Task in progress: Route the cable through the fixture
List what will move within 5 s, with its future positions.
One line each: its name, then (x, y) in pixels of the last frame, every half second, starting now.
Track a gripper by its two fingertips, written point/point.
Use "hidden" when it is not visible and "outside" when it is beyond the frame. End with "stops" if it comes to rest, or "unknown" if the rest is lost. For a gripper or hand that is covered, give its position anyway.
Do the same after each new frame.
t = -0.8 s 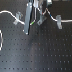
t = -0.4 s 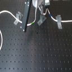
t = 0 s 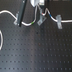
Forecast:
white cable with colored tape marks: (35, 17) (35, 17) (35, 17) (36, 16) (36, 17) (36, 17) (36, 16) (36, 16) (36, 16) (36, 16) (34, 16)
robot gripper: (41, 14)/(43, 14) (41, 15)/(43, 15) (41, 15)/(43, 15) (40, 12)/(41, 12) (33, 9)/(35, 9) (33, 8)/(34, 8) (37, 8)/(38, 8) (41, 8)/(43, 8) (45, 8)/(47, 8) (43, 8)/(44, 8) (39, 8)/(40, 9)

